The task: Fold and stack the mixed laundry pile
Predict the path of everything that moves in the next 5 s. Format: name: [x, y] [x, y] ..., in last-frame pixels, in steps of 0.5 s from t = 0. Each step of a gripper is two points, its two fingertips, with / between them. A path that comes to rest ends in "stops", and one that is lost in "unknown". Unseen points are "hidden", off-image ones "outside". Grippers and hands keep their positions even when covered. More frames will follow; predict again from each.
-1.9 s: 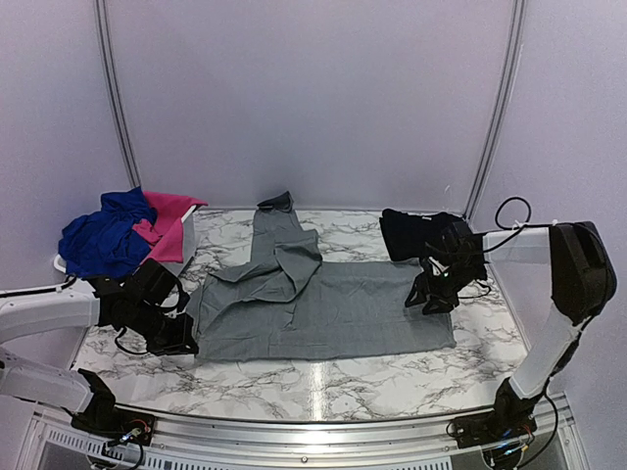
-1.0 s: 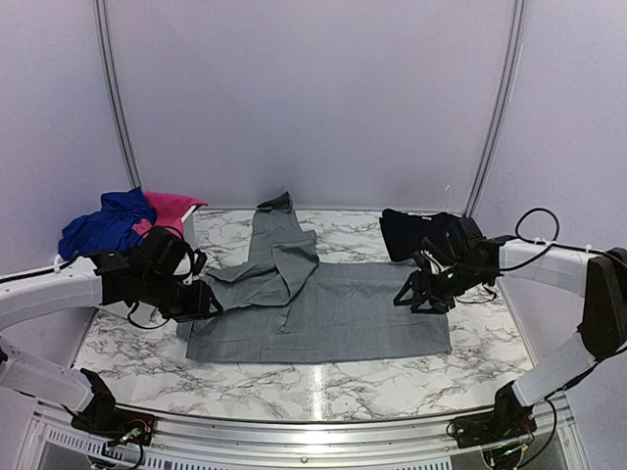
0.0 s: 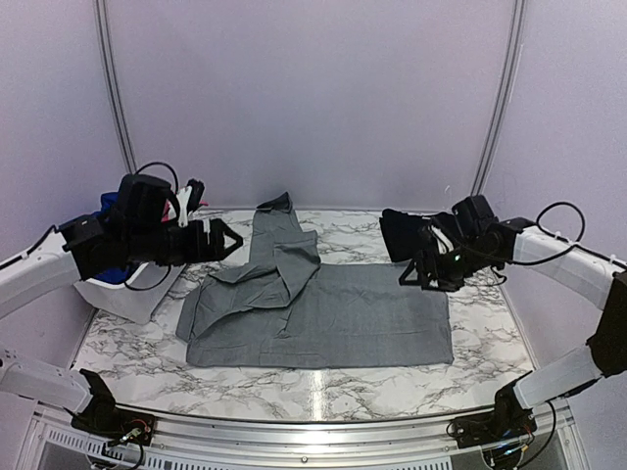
robot's left gripper: [209, 249]/[242, 243] [249, 217]/[279, 212] [268, 246]/[290, 241] [287, 245]/[291, 244] [303, 222]/[303, 222] [358, 296]/[368, 306] [320, 282]/[343, 302] [354, 317]/[376, 327] [370, 317]/[388, 346] [279, 294]/[303, 314] [249, 293]/[277, 307]
robot's right gripper: [400, 282]/[421, 287] [431, 221]/[458, 231] [434, 227]/[461, 239] [434, 232]/[459, 244] [429, 234]/[449, 250] [421, 287]/[437, 310] [404, 301]/[421, 323] [406, 294]/[422, 319] [396, 308]/[410, 333] [402, 317]/[415, 334] [396, 343]/[409, 357]

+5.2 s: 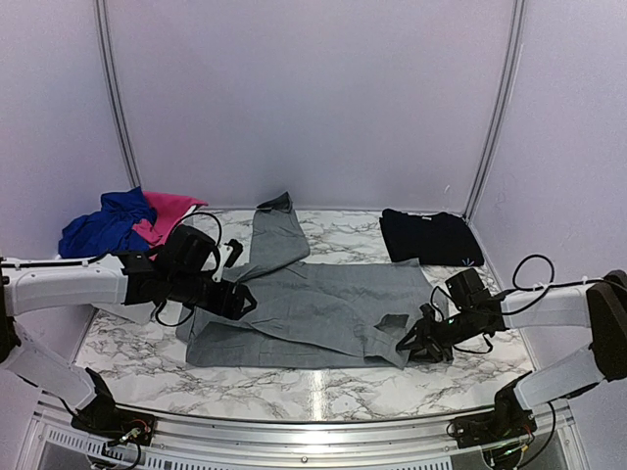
grey long-sleeved shirt: [312, 306] [312, 306] [312, 306] [312, 306] [312, 306] [312, 306] [312, 306] [312, 306] [312, 306] [309, 324] [307, 334]
robot's left gripper: [228, 297]/[256, 306] [197, 305]/[223, 321] [209, 312]/[220, 329] [219, 320]/[223, 327] [219, 329]/[223, 338] [228, 337]/[229, 339] [221, 307]/[240, 342] [213, 277]/[248, 293] [234, 326]/[256, 330] [230, 355]/[252, 357] [221, 361]/[246, 364]
robot's right gripper: [397, 348]/[405, 355] [401, 326]/[401, 326] [416, 315]/[416, 315] [419, 314]/[419, 314] [422, 315]/[422, 315] [432, 315]/[432, 315] [432, 337]/[437, 340] [424, 286]/[435, 291] [392, 316]/[403, 319] [393, 342]/[403, 344] [391, 322]/[403, 325]

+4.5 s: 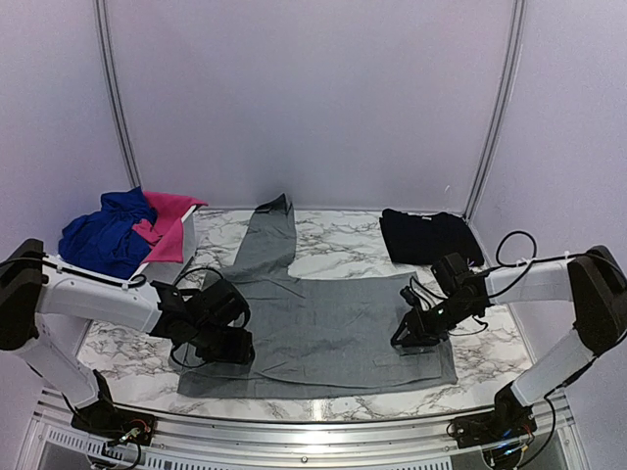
grey long-sleeved shirt: [309, 325] [307, 335] [306, 340] stops
robot's left gripper: [230, 358]/[252, 360] [221, 356]/[247, 358] [221, 333]/[246, 336] [219, 329]/[247, 333] [227, 249]/[252, 247] [222, 264]/[247, 263] [215, 270]/[240, 269] [202, 272]/[219, 274] [201, 273]/[216, 278] [202, 273]/[215, 278] [202, 281]/[216, 286]
robot's right gripper: [393, 344]/[403, 346] [389, 315]/[401, 318] [381, 321]/[394, 323] [389, 328]/[401, 330] [400, 272]/[412, 275] [403, 282]/[418, 281] [409, 291]/[425, 286] [409, 286]/[414, 284] [411, 291]/[423, 288] [417, 291]/[417, 291] [418, 291]/[418, 291]

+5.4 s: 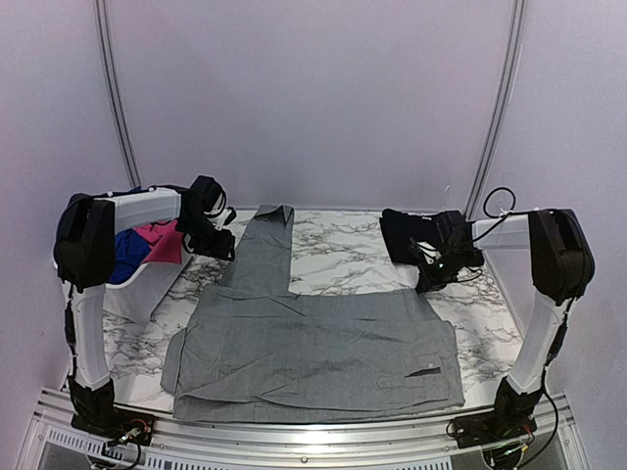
grey long-sleeved shirt: [306, 343] [305, 341] [302, 335] [300, 327] [304, 331] [304, 341] [302, 345] [302, 346] [298, 341] [293, 335] [291, 332]
robot's left gripper: [216, 256]/[233, 259] [226, 267]/[239, 270] [238, 248]/[238, 248] [231, 230]/[231, 230] [224, 259]/[224, 259] [206, 286]/[206, 286] [199, 291]/[218, 296] [210, 277]/[236, 284] [212, 254]/[237, 264] [217, 250]/[221, 252] [227, 231]/[227, 231]
robot's right gripper: [418, 291]/[418, 291] [418, 291]/[418, 291] [413, 284]/[413, 284] [415, 270]/[415, 270] [425, 275]/[425, 275] [434, 291]/[434, 291] [427, 284]/[445, 286] [395, 311]/[409, 311] [381, 301]/[394, 302] [380, 296]/[393, 296] [380, 262]/[393, 263]

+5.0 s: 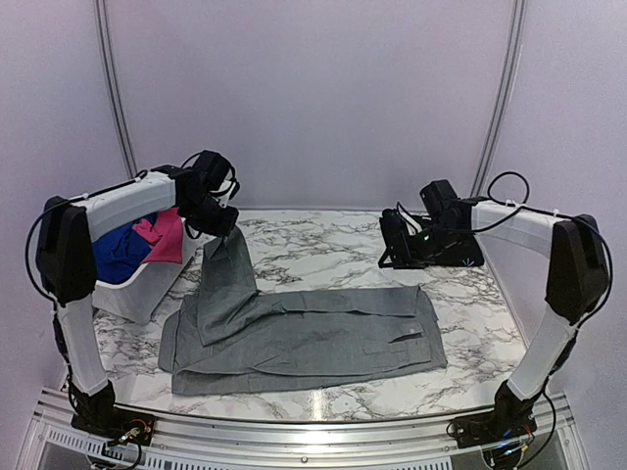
robot's left gripper: [227, 233]/[227, 233] [255, 262]/[255, 262] [374, 295]/[374, 295] [331, 295]/[370, 302] [351, 351]/[367, 389] [393, 376]/[395, 405] [392, 388]/[392, 391] [368, 351]/[368, 351] [345, 340]/[345, 340] [339, 321]/[339, 321] [335, 312]/[335, 312]
robot's right gripper: [380, 265]/[393, 266] [391, 267]/[402, 269] [407, 281]/[421, 285] [413, 308]/[428, 314] [412, 321]/[428, 324] [421, 300]/[437, 305] [424, 296]/[440, 299] [423, 288]/[434, 278] [398, 320]/[400, 299] [364, 341]/[368, 314] [345, 330]/[346, 330]

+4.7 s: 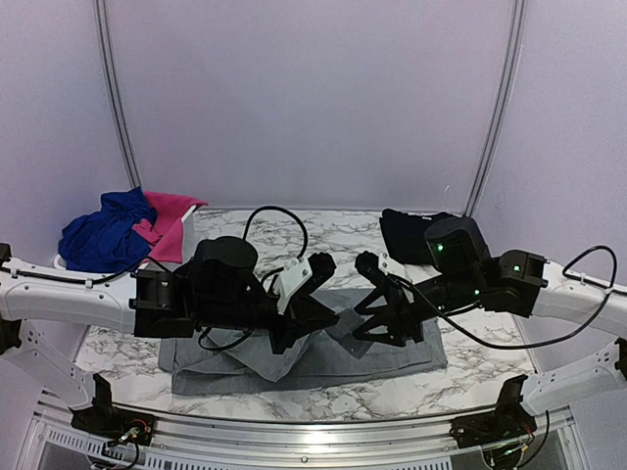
grey long-sleeved shirt: [299, 340] [299, 340] [300, 341] [300, 340] [301, 339] [301, 339] [301, 340] [301, 340] [301, 340] [319, 327] [331, 318]
robot's left gripper: [336, 319]/[336, 319] [311, 284]/[326, 308] [235, 274]/[265, 286] [256, 332]/[276, 341] [236, 285]/[269, 293] [192, 249]/[227, 248] [195, 260]/[230, 259] [202, 274]/[236, 273] [218, 341]/[254, 345] [221, 312]/[258, 316] [253, 244]/[287, 247]
robot's right gripper: [354, 335]/[356, 314] [361, 317]/[361, 317] [349, 371]/[349, 371] [330, 332]/[330, 332] [356, 308]/[356, 308] [381, 293]/[381, 293] [395, 315]/[395, 315] [401, 293]/[414, 292] [372, 313]/[383, 311] [380, 337]/[391, 336] [366, 310]/[376, 310]

